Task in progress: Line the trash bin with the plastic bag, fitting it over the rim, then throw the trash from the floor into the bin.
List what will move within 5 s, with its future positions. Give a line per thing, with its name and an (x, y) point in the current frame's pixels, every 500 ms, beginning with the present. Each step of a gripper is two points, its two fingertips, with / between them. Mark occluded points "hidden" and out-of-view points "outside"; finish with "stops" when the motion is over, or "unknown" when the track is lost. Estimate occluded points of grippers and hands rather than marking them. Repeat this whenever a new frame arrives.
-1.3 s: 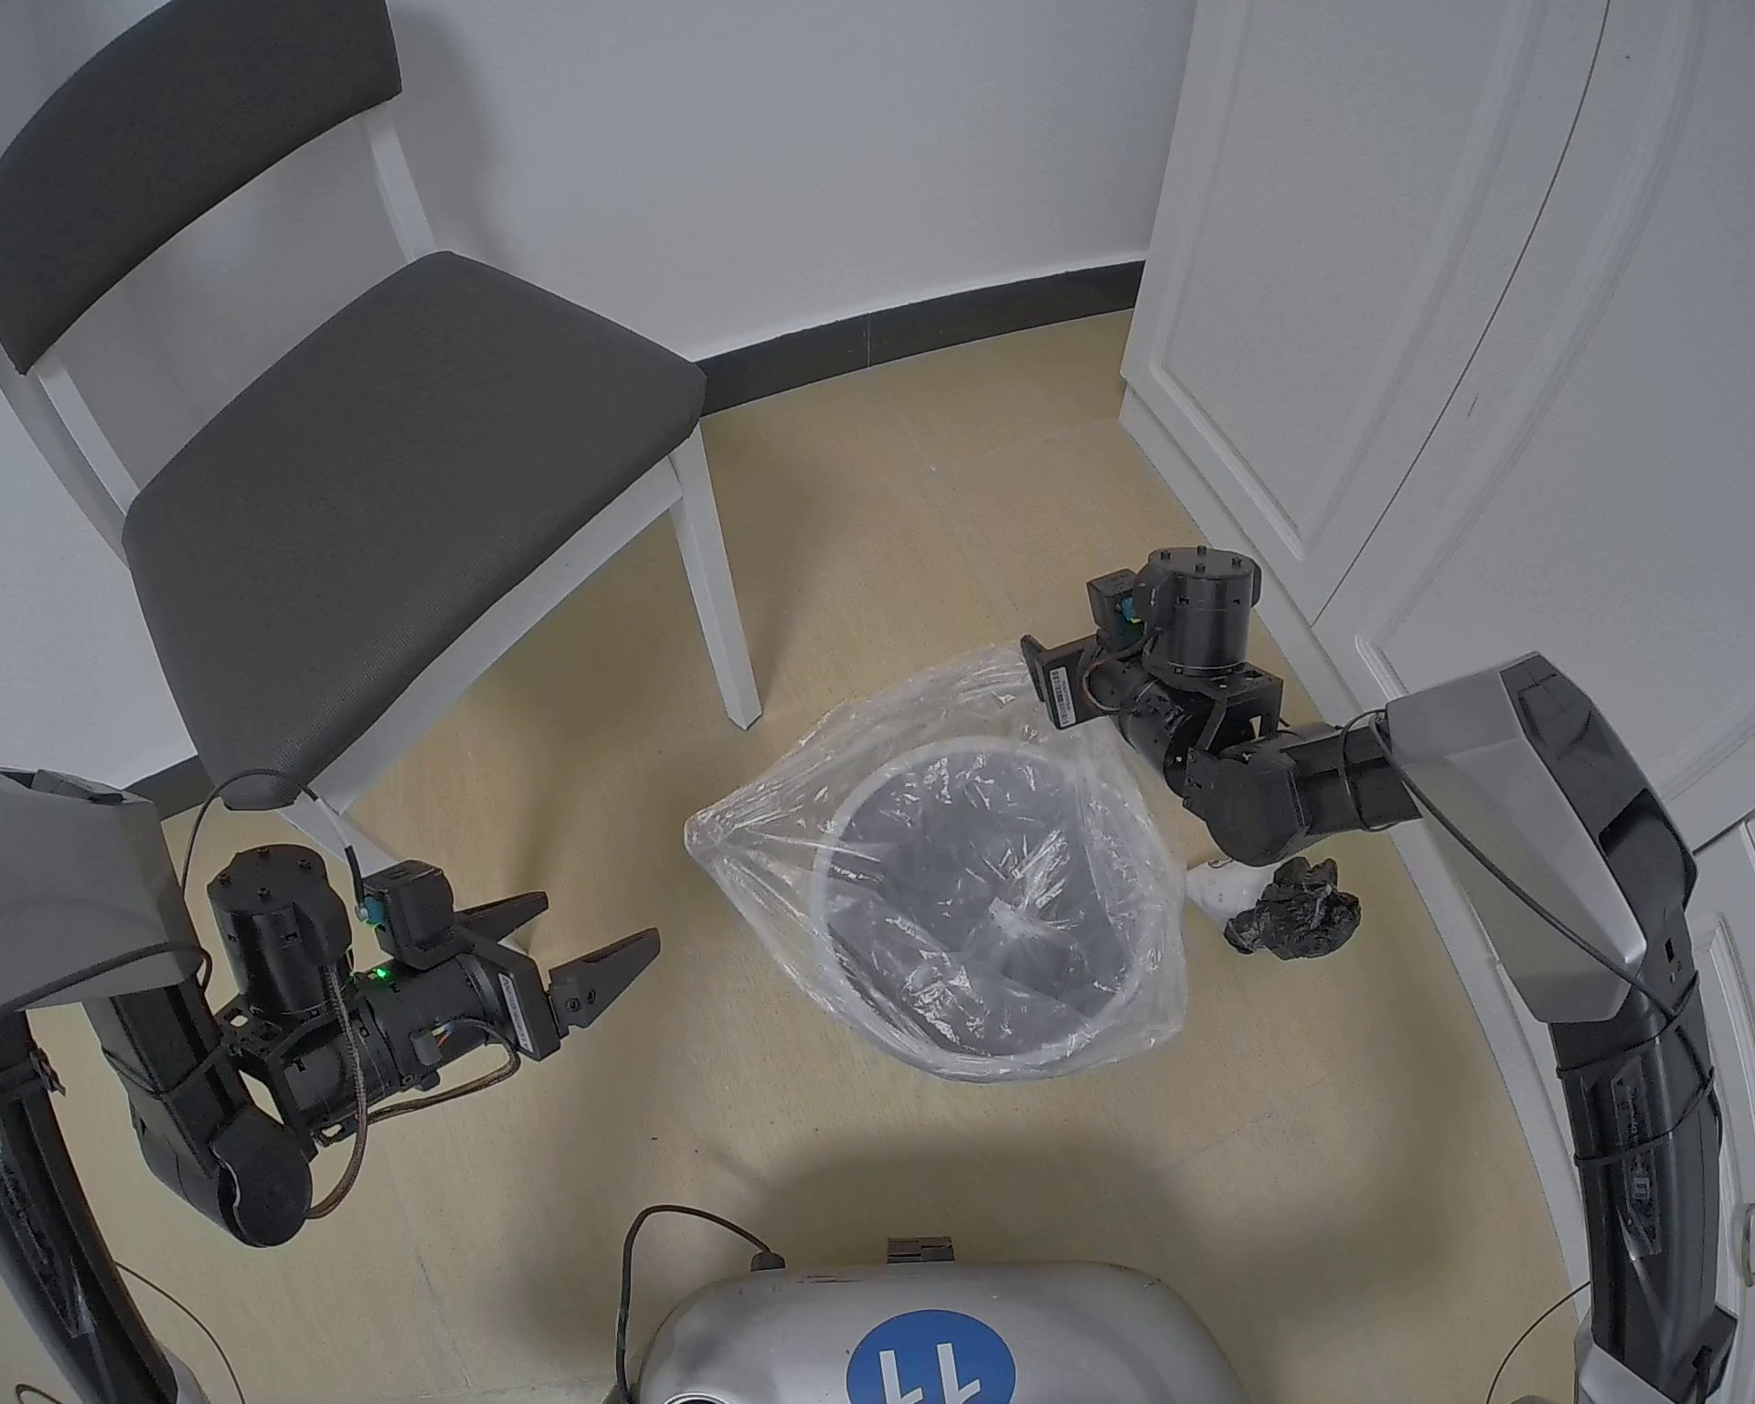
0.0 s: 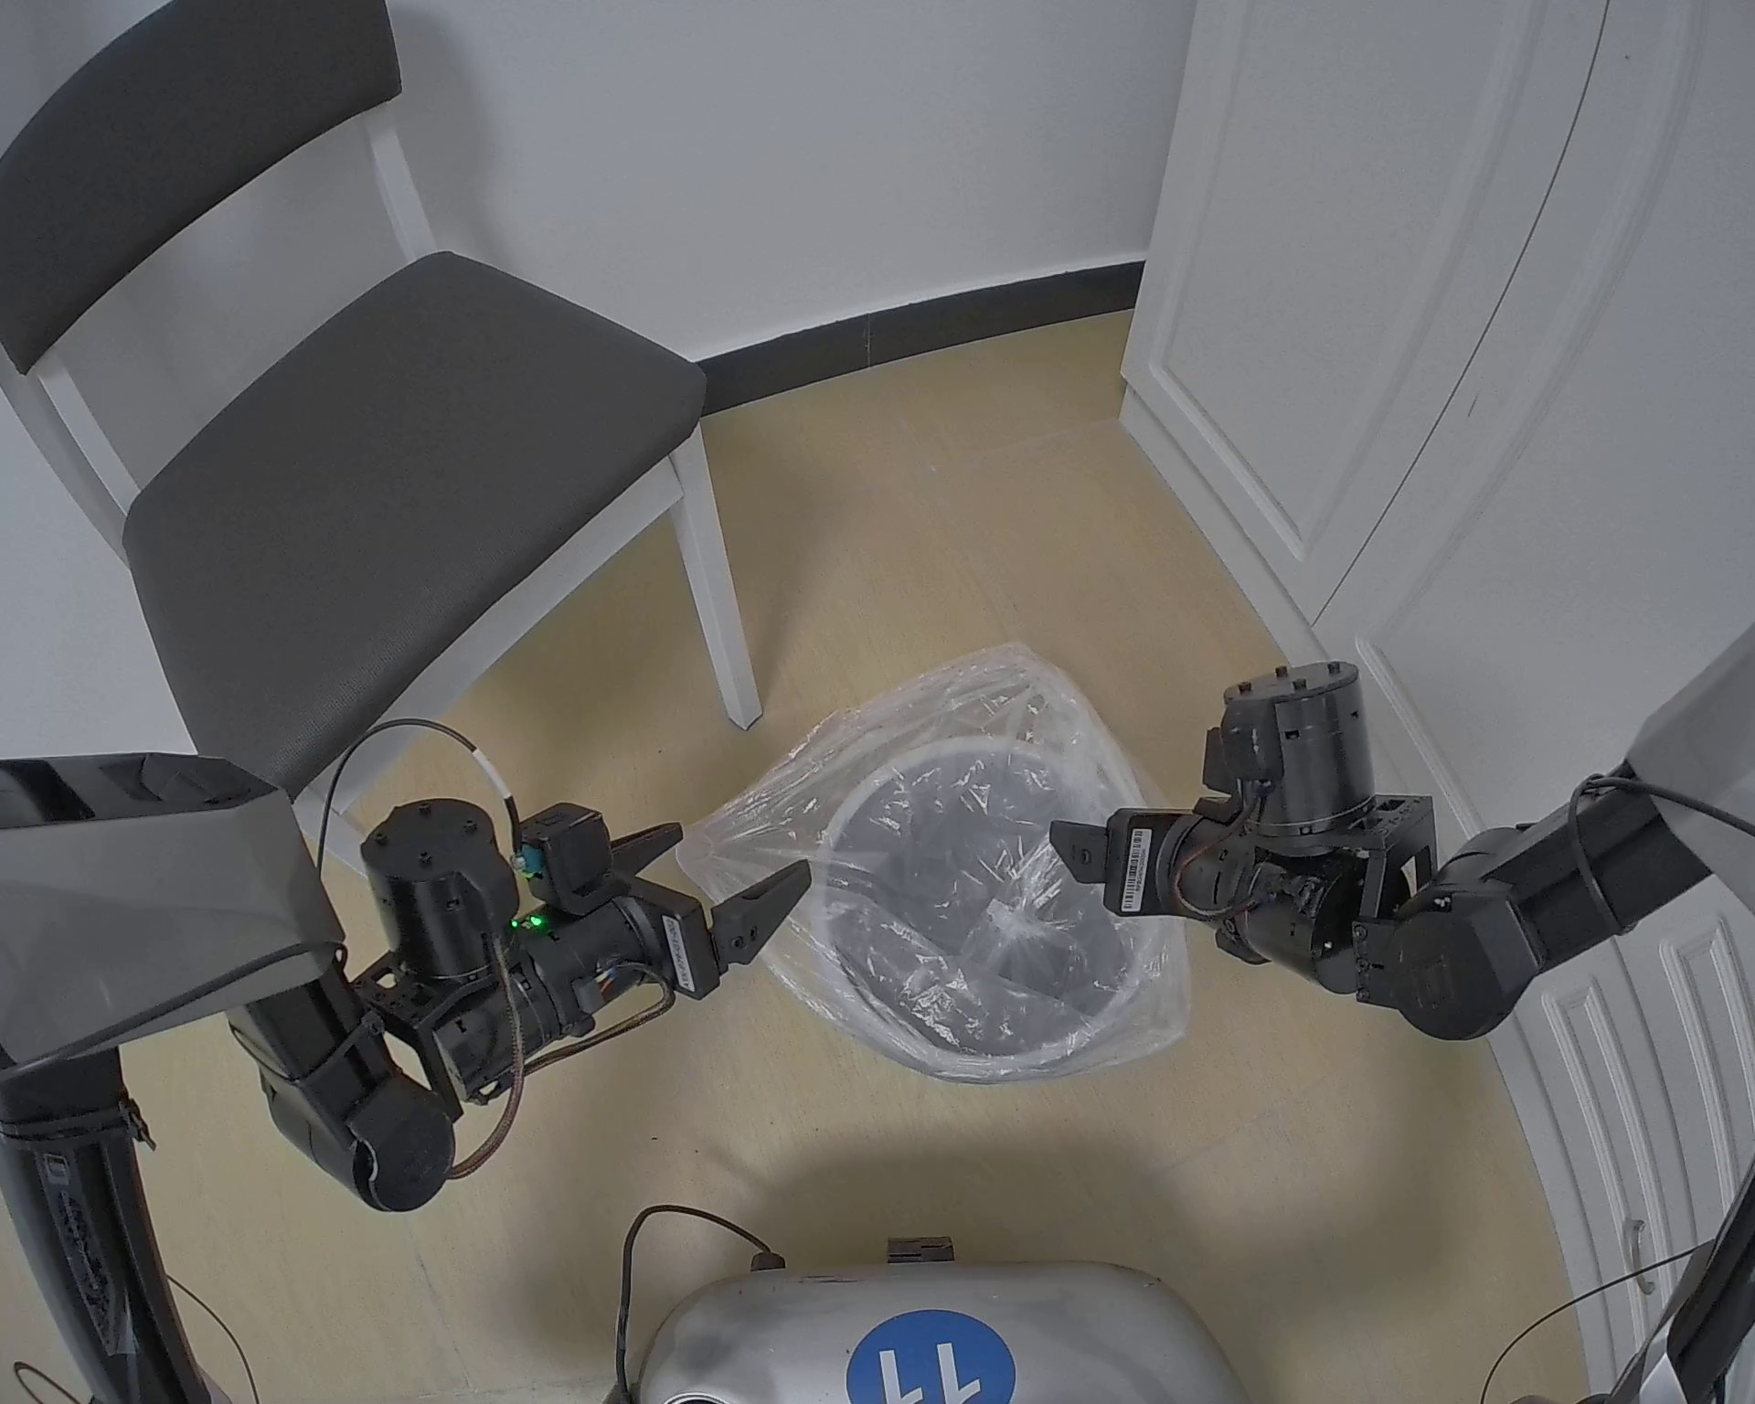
clear plastic bag: (965, 877) (970, 877) (974, 876) (979, 875) (978, 881) (973, 883) (973, 899) (968, 916) (964, 920) stops
robot's left gripper: (679, 840)/(802, 876) (645, 835)/(767, 856) (616, 844)/(732, 858) (612, 849)/(730, 857) (620, 863)/(735, 872) (630, 854)/(744, 853) (641, 870)/(754, 870) (638, 890)/(750, 891) (620, 907)/(732, 911) (624, 911)/(738, 921) (688, 993)/(801, 1013)
robot's right gripper: (1064, 831)/(1203, 832) (1099, 854)/(1227, 853) (1166, 834)/(1287, 838) (1186, 812)/(1303, 822) (1177, 801)/(1290, 819) (1161, 807)/(1268, 831) (1163, 821)/(1265, 850) (1158, 856)/(1258, 882) (1165, 886)/(1269, 901) (1180, 940)/(1287, 926) (1140, 1019)/(1244, 999)

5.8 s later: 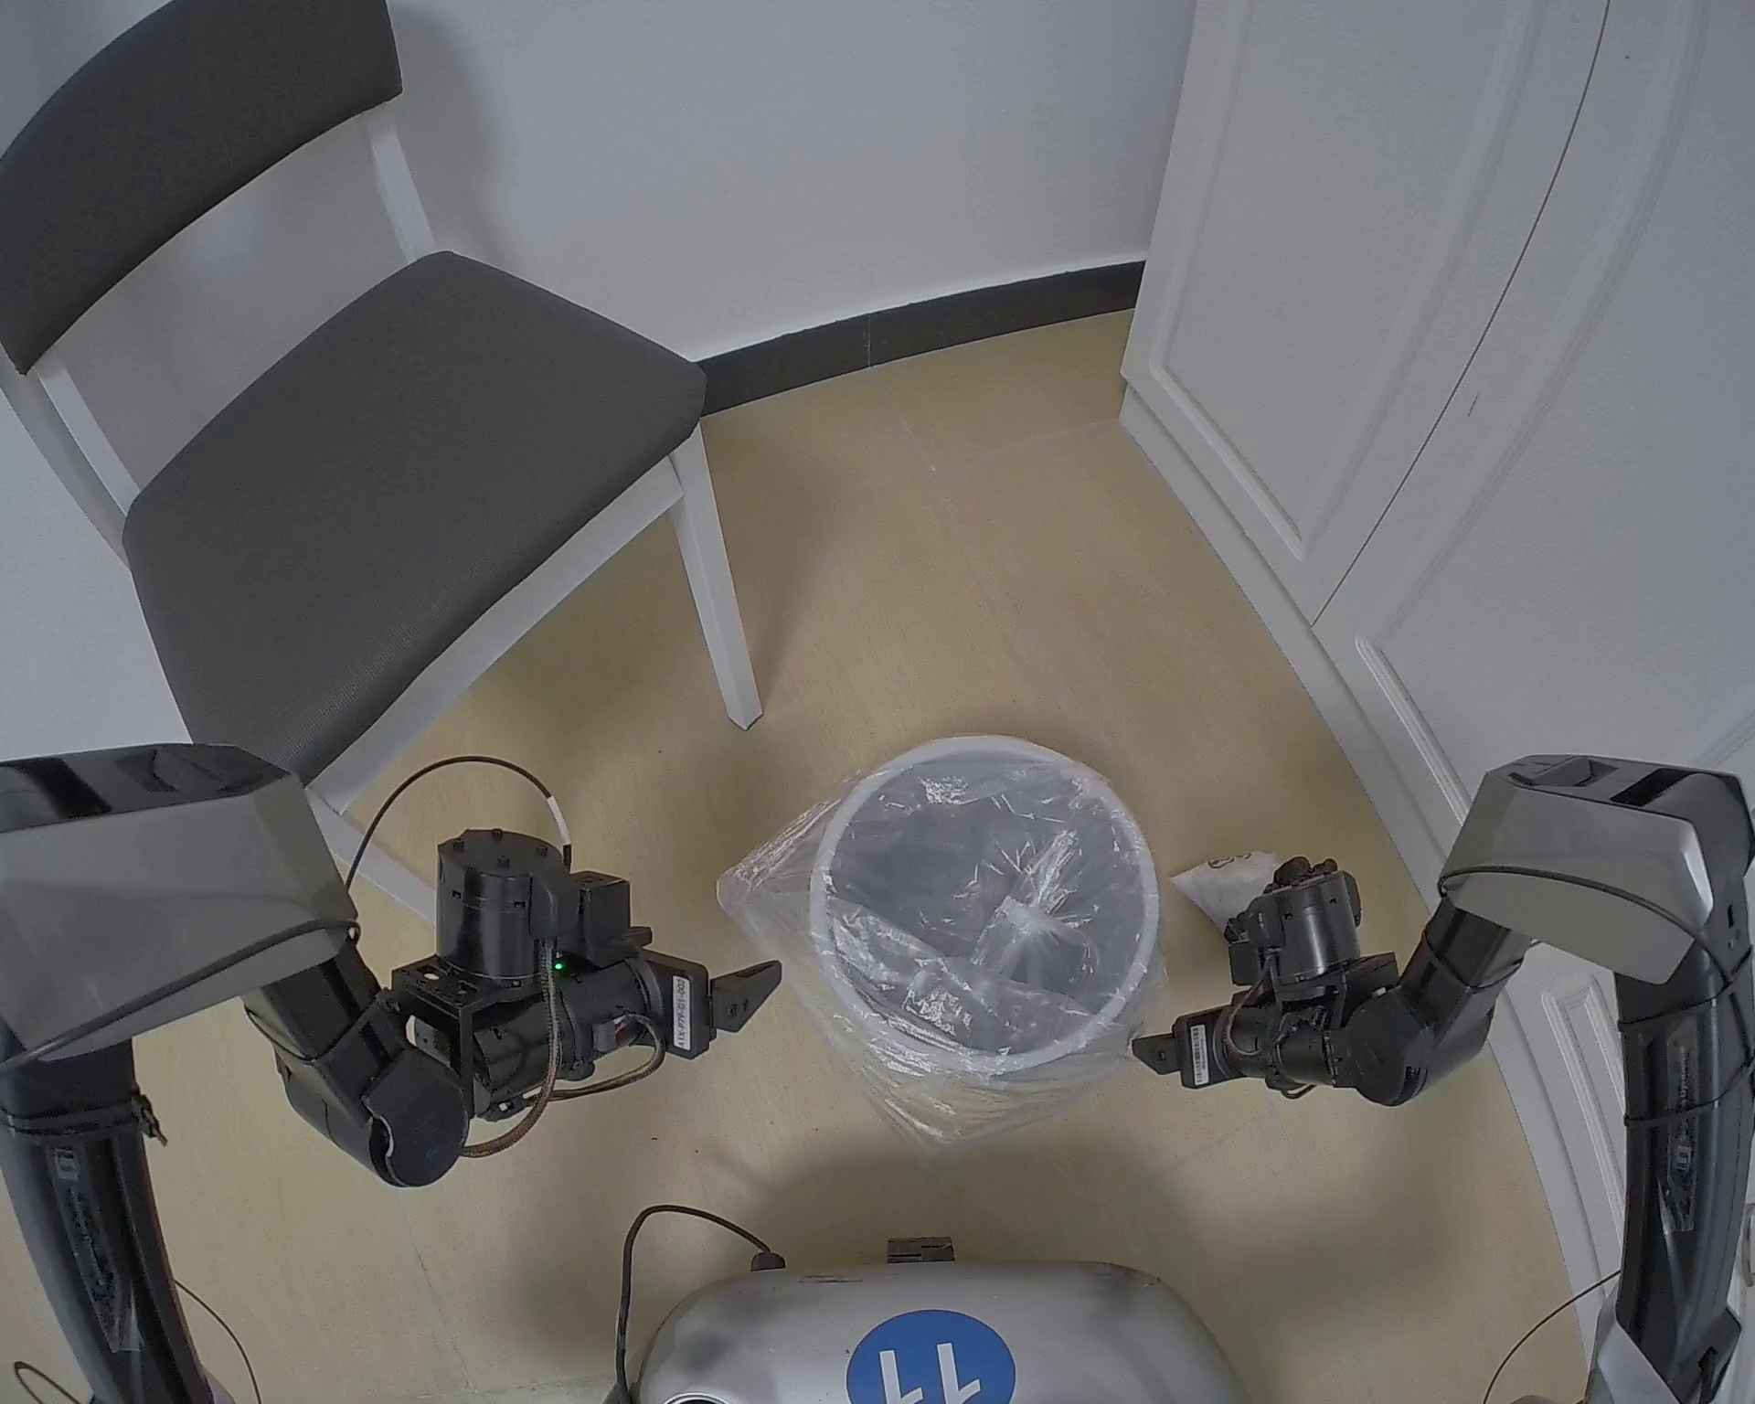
robot's left gripper: (649, 942)/(772, 974) (736, 845)/(881, 882) (756, 807)/(898, 859) (727, 921)/(861, 983) (731, 989)/(879, 1050) (745, 1014)/(890, 1074) (770, 931)/(916, 991) (756, 996)/(893, 1061) (760, 1032)/(892, 1098) (765, 1046)/(891, 1101) (745, 1047)/(876, 1099)
robot's right gripper: (1144, 1047)/(1248, 1021) (1190, 1012)/(1295, 968) (1316, 914)/(1417, 873) (1347, 886)/(1447, 847) (1342, 893)/(1439, 851) (1349, 888)/(1446, 848) (1356, 881)/(1452, 843) (1363, 881)/(1458, 844) (1366, 877)/(1460, 840) (1384, 863)/(1477, 829) (1394, 855)/(1487, 823)

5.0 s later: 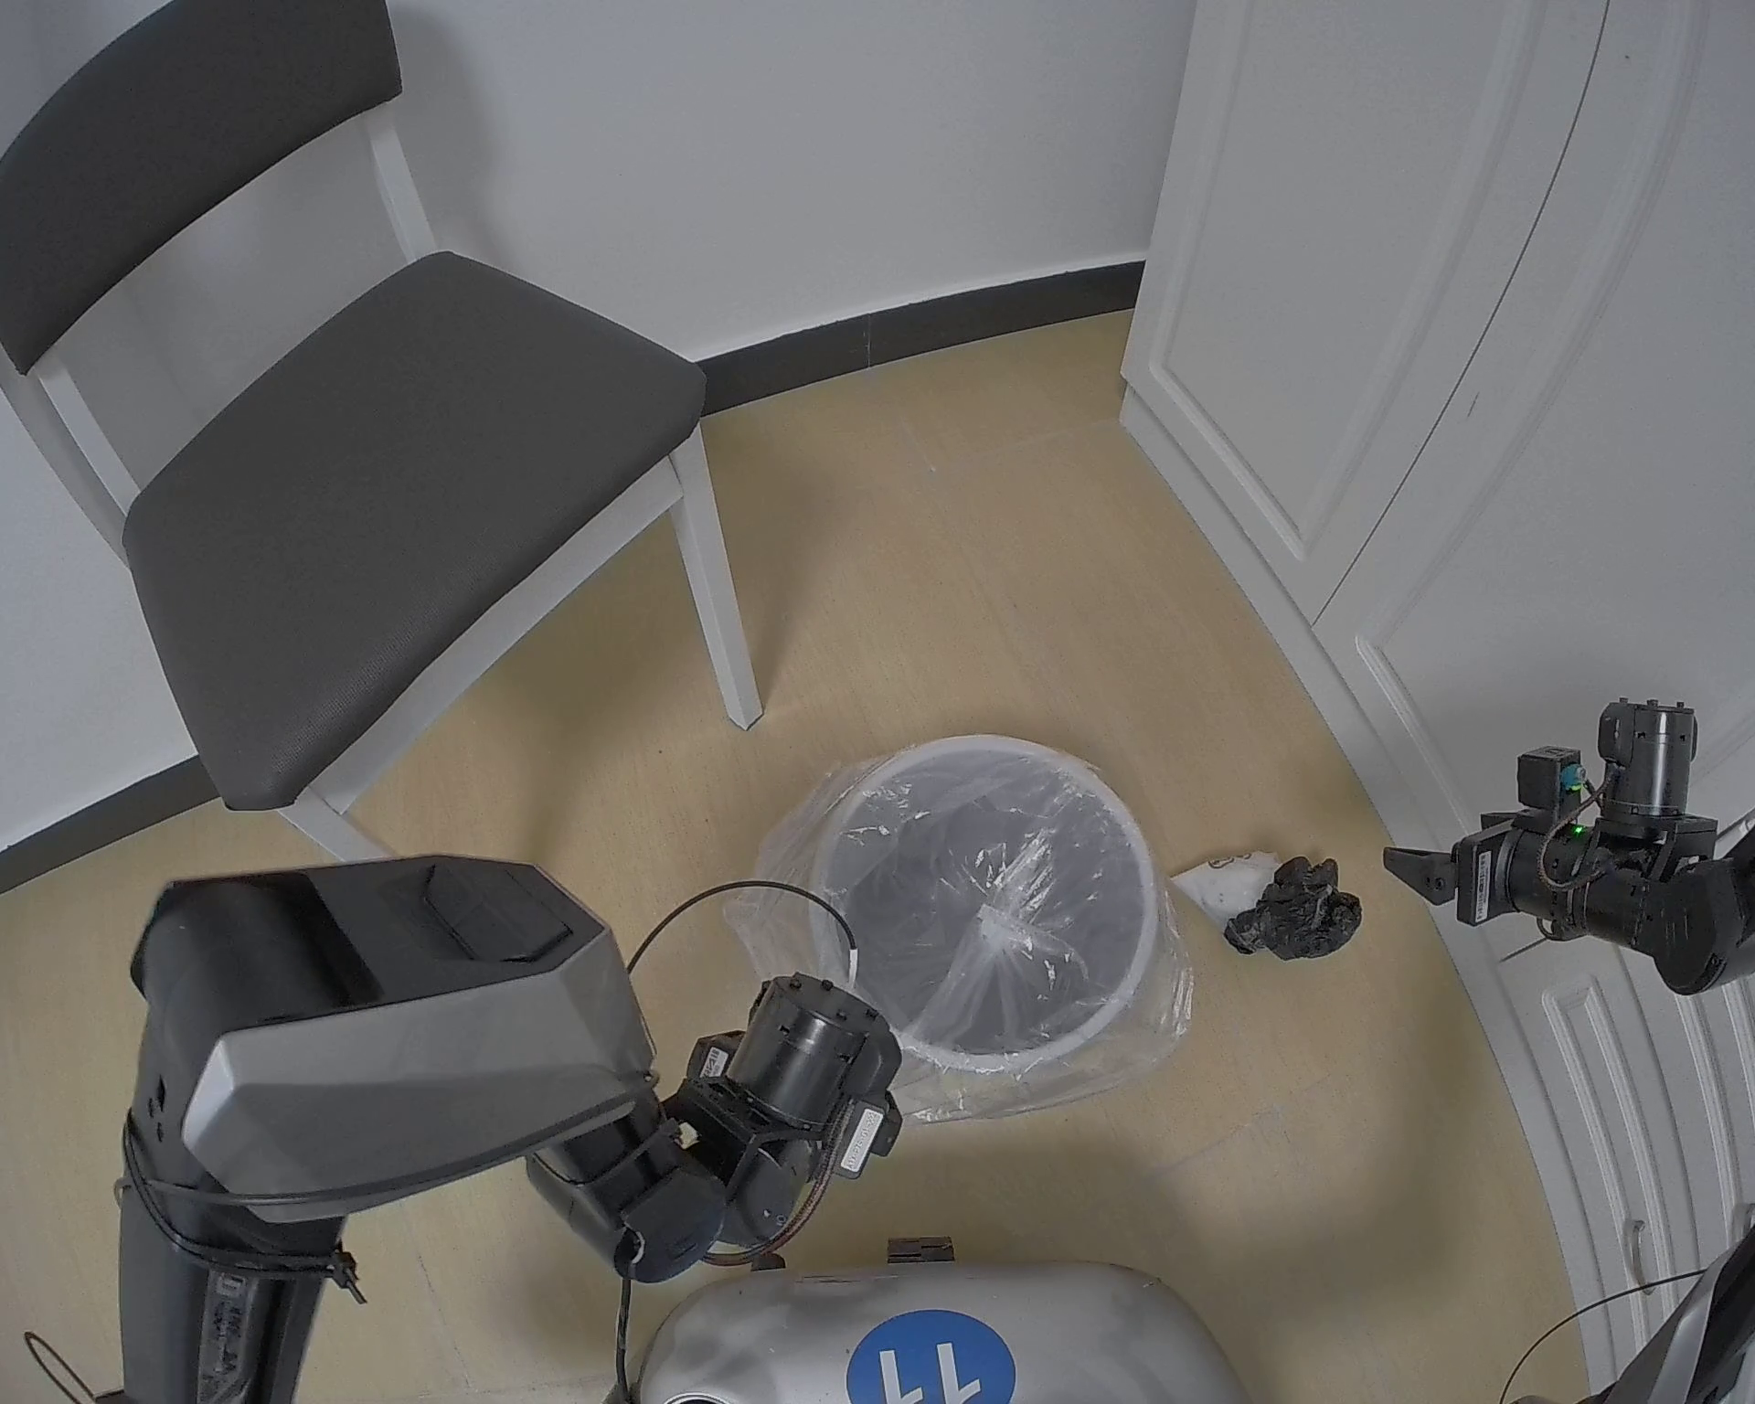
crumpled black plastic bag: (1294, 910) (1294, 910) (1294, 910) (1294, 910) (1294, 910) (1294, 910) (1294, 910) (1293, 912) (1289, 921) (1296, 917) (1327, 871)
white printed wrapper: (1234, 888) (1234, 888) (1234, 888) (1234, 888) (1234, 888) (1234, 888) (1234, 888) (1234, 888) (1236, 885) (1245, 876) (1267, 833)
robot's left gripper: (745, 1047)/(876, 1099) (663, 1024)/(806, 1076) (551, 998)/(707, 1050) (434, 934)/(603, 991) (364, 967)/(528, 1026) (382, 1004)/(545, 1067) (392, 1003)/(556, 1068) (391, 987)/(557, 1052) (398, 979)/(567, 1046) (408, 983)/(577, 1053) (395, 966)/(566, 1034)
robot's right gripper: (1394, 855)/(1487, 823) (1418, 831)/(1508, 800) (1455, 807)/(1545, 775) (1491, 784)/(1576, 760) (1445, 827)/(1523, 829) (1363, 878)/(1433, 902) (1321, 901)/(1394, 917) (1278, 912)/(1349, 935) (1278, 923)/(1325, 940) (1305, 948)/(1309, 950) (1343, 888)/(1347, 890)

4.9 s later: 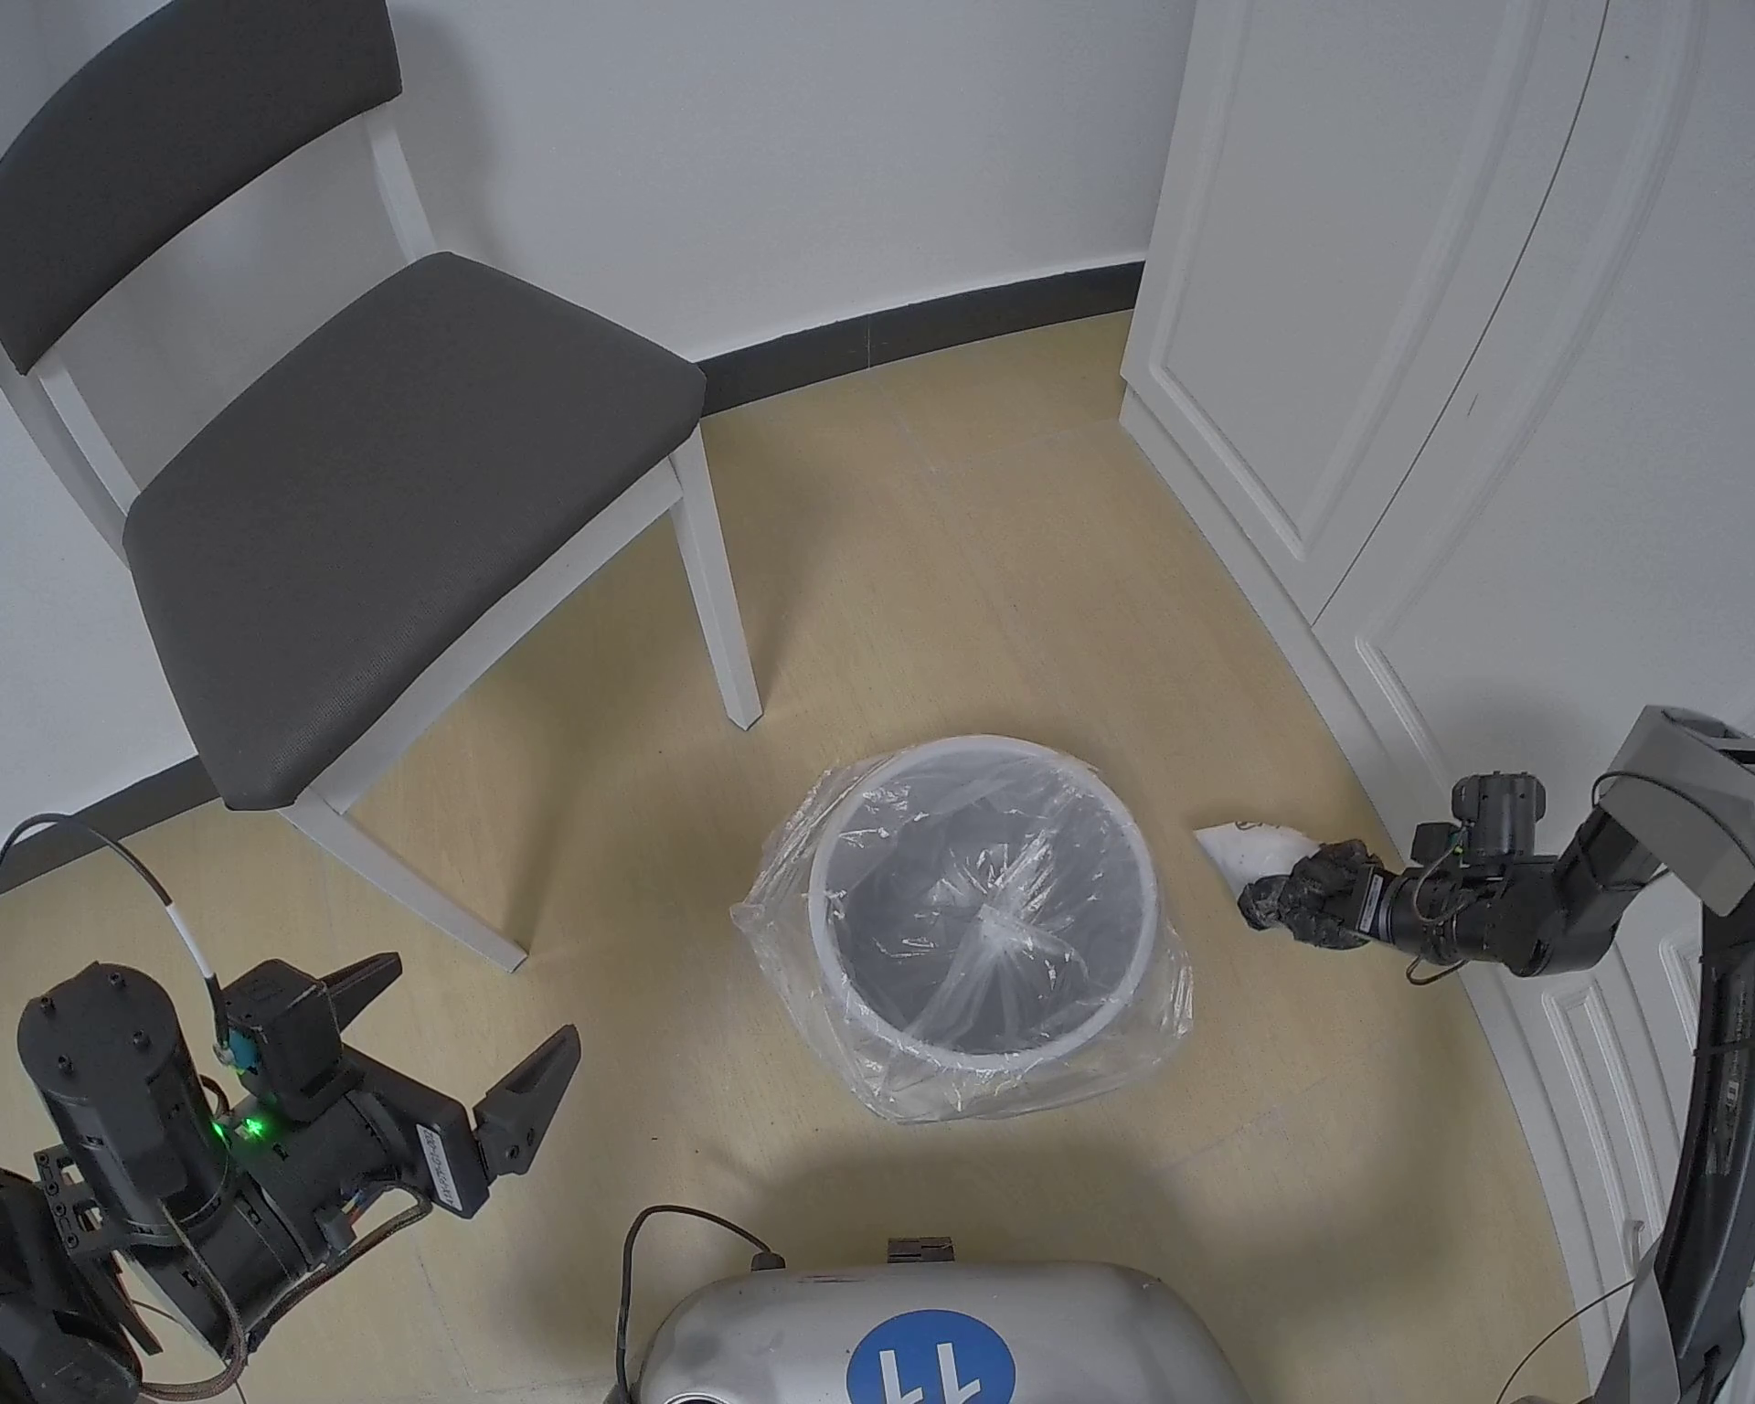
crumpled black plastic bag: (1316, 897) (1368, 768) (1375, 758) (1335, 780) (1217, 851) (1087, 909) (1071, 924) (1054, 930) (1026, 933) (1017, 967) (1017, 977)
white printed wrapper: (1261, 861) (1292, 721) (1252, 689) (1181, 700) (1064, 784) (975, 873) (979, 904) (971, 912) (949, 905) (947, 933) (948, 940)
robot's left gripper: (400, 973)/(570, 1041) (379, 942)/(551, 1007) (367, 920)/(539, 981) (360, 907)/(531, 963) (275, 844)/(437, 879) (257, 828)/(417, 858) stops
robot's right gripper: (1332, 911)/(1337, 913) (1390, 785)/(1394, 786) (1413, 739)/(1419, 738) (1350, 838)/(1358, 833) (1225, 866)/(1234, 864) (1113, 940)/(1123, 941) (1105, 945)/(1114, 947) (1078, 948)/(1087, 951) (1043, 958)/(1052, 962) (1047, 984)/(1055, 987) (1067, 1013)/(1075, 1015)

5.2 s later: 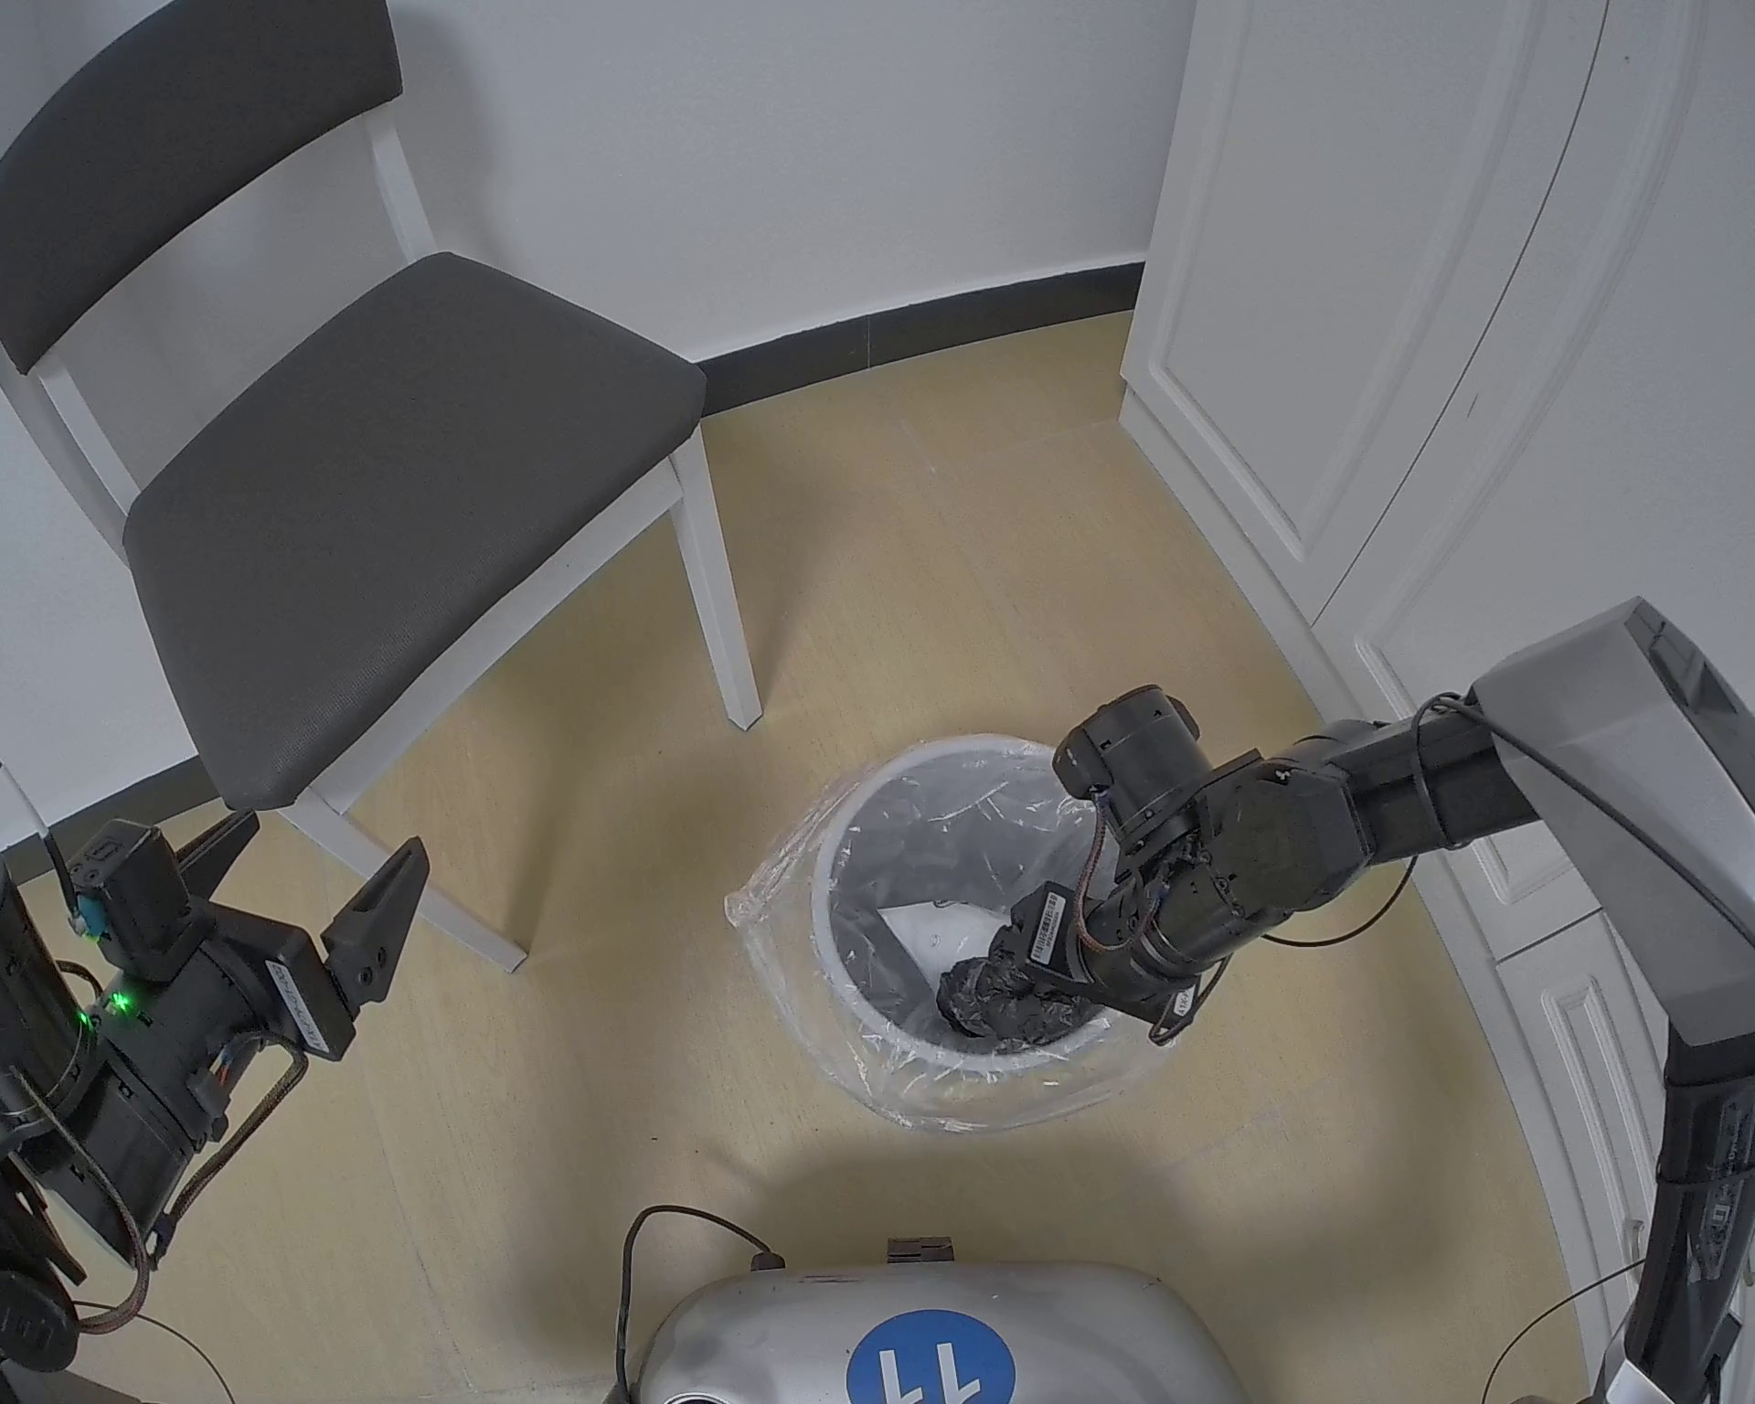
crumpled black plastic bag: (1017, 982) (987, 905) (1012, 987) (1016, 960) stops
white printed wrapper: (949, 943) (932, 877) (946, 949) (952, 931) stops
robot's left gripper: (257, 827)/(418, 855) (257, 823)/(417, 851) (255, 821)/(416, 848) (254, 819)/(414, 847) (253, 819)/(414, 846) (252, 817)/(412, 844) (174, 762)/(330, 789) (25, 613)/(152, 588) outside outside outside/(93, 1142)
robot's right gripper: (1044, 999)/(1052, 1002) (993, 917)/(1000, 921) (1038, 1005)/(1046, 1008) (1024, 972)/(1031, 976) (960, 919)/(1077, 990) (994, 878)/(1129, 941) (1233, 698)/(1375, 701) (1644, 648)/(1731, 671) outside outside (1678, 1149)/(1753, 1106)

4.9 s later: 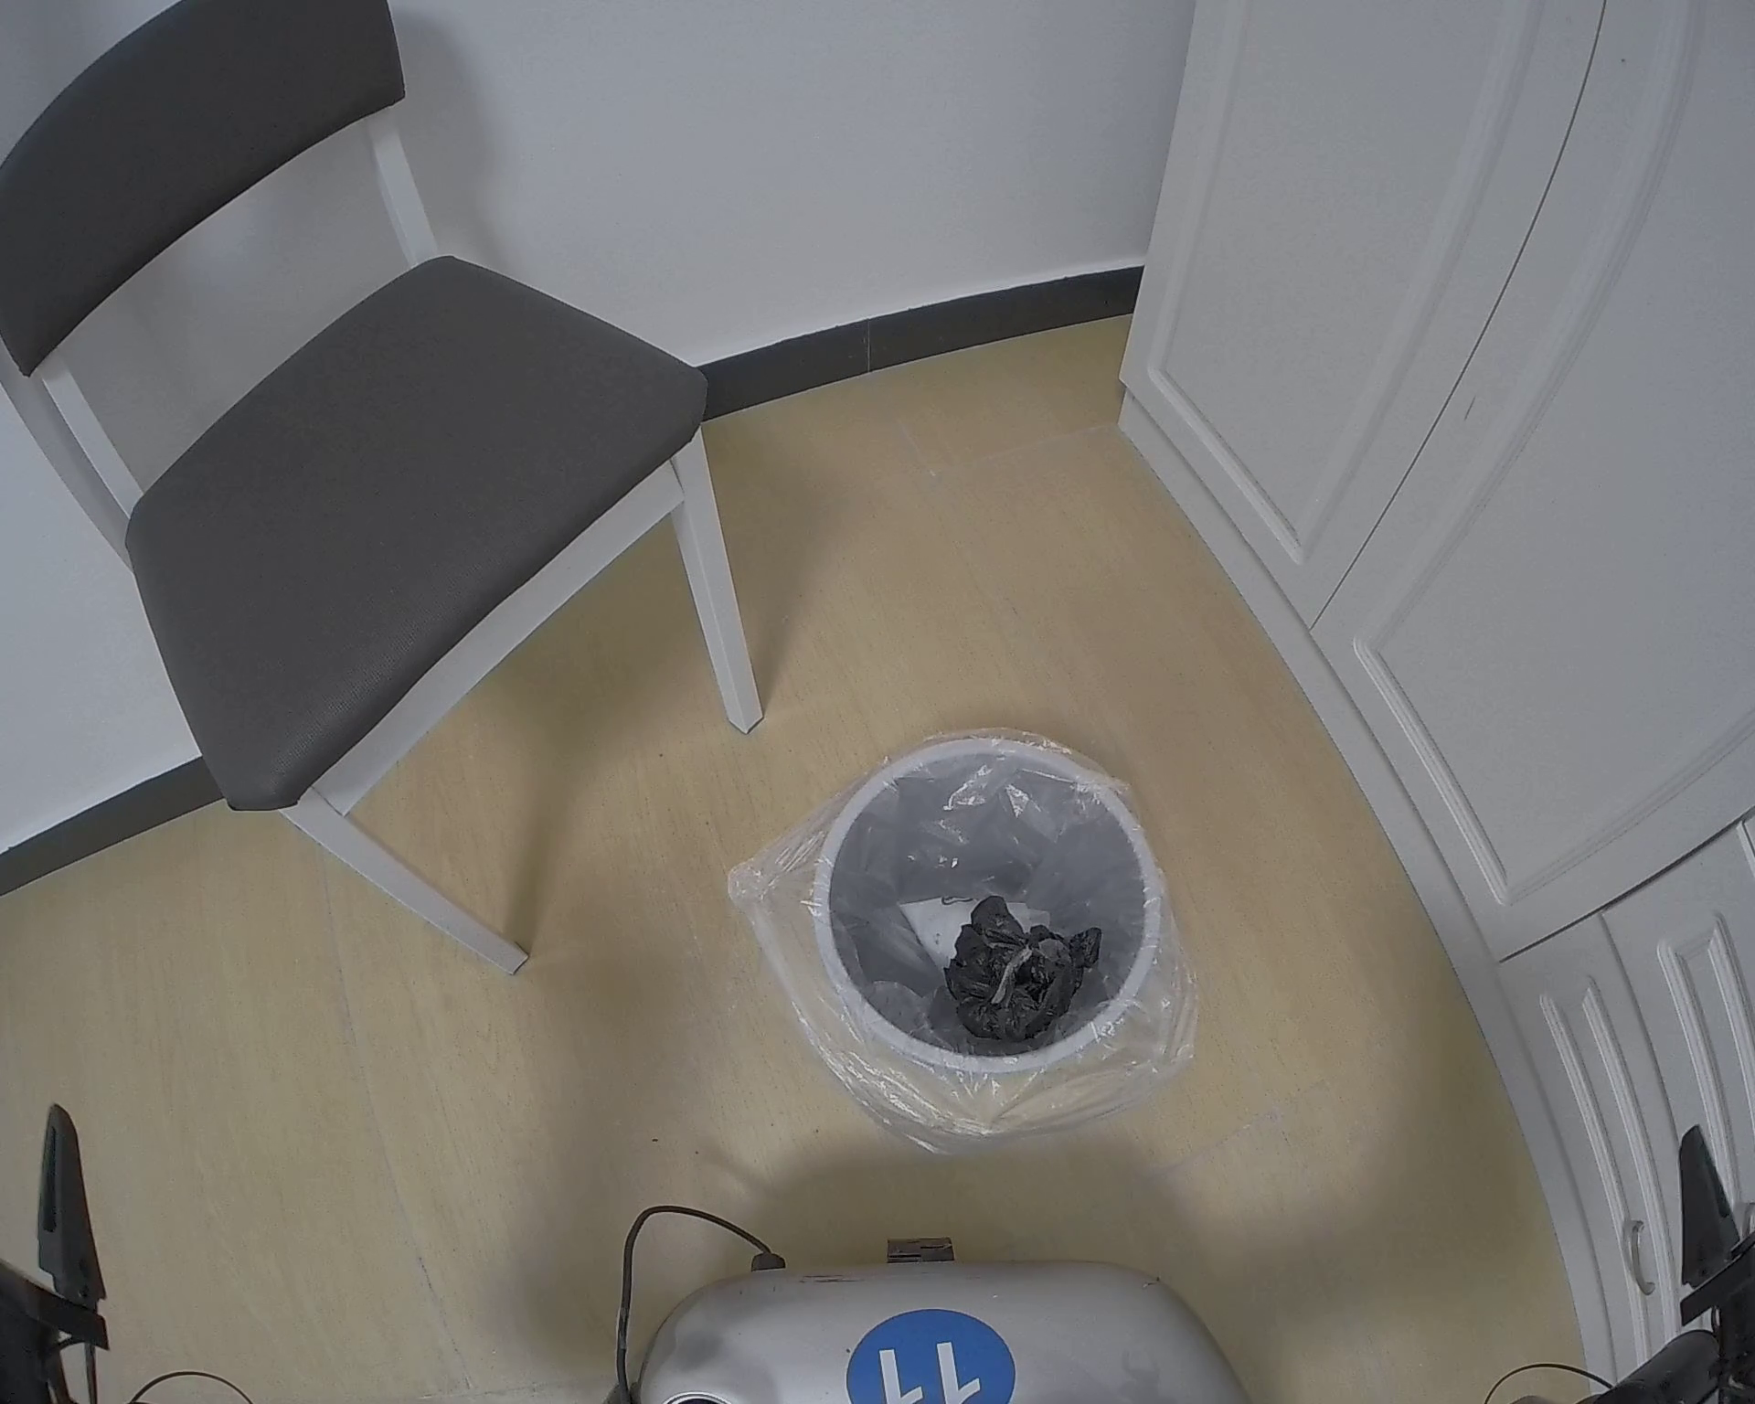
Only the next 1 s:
robot's left gripper: outside/(64, 1111) (47, 1166)/(164, 1210) (71, 1174)/(194, 1234)
robot's right gripper: (1696, 1132)/outside (1671, 1156)/(1752, 1110) (1649, 1180)/(1739, 1124)

